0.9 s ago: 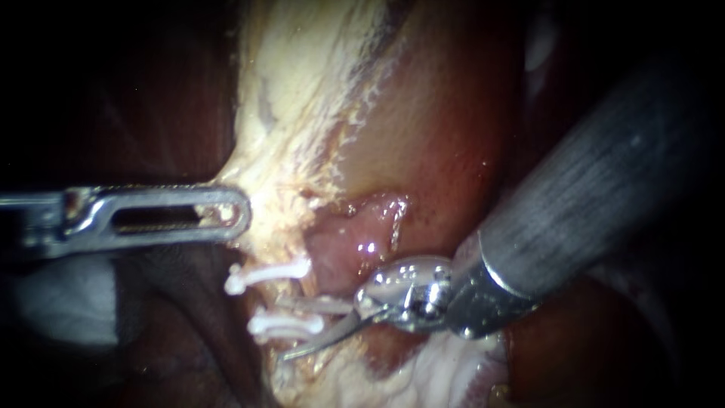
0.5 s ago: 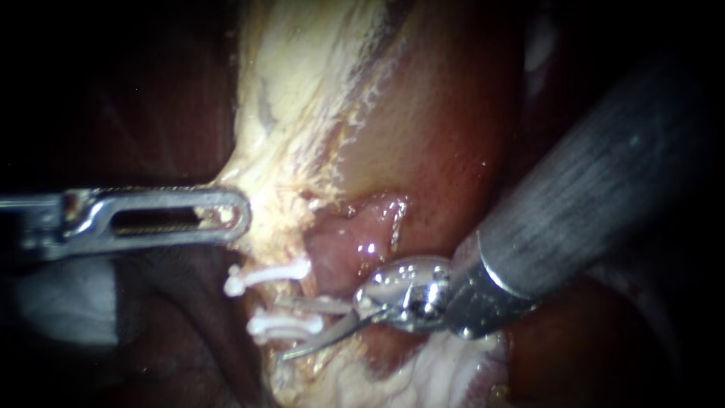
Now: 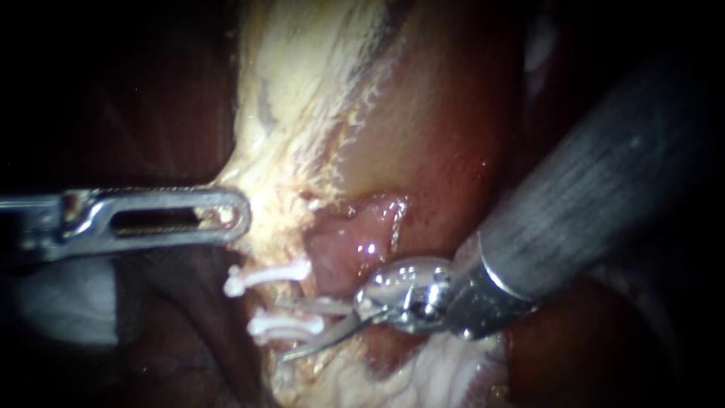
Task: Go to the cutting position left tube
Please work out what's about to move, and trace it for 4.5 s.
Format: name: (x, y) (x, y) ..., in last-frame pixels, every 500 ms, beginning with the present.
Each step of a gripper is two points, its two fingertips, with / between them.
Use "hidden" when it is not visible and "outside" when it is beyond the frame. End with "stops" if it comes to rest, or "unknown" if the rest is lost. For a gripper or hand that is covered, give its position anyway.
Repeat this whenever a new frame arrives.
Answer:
right gripper: (275, 303)/(282, 359) (286, 299)/(294, 358) (297, 296)/(306, 357) (284, 295)/(290, 354) (274, 294)/(276, 351) (258, 297)/(256, 354) (237, 298)/(232, 354) (221, 298)/(214, 352) (217, 296)/(210, 349) (212, 296)/(206, 351)

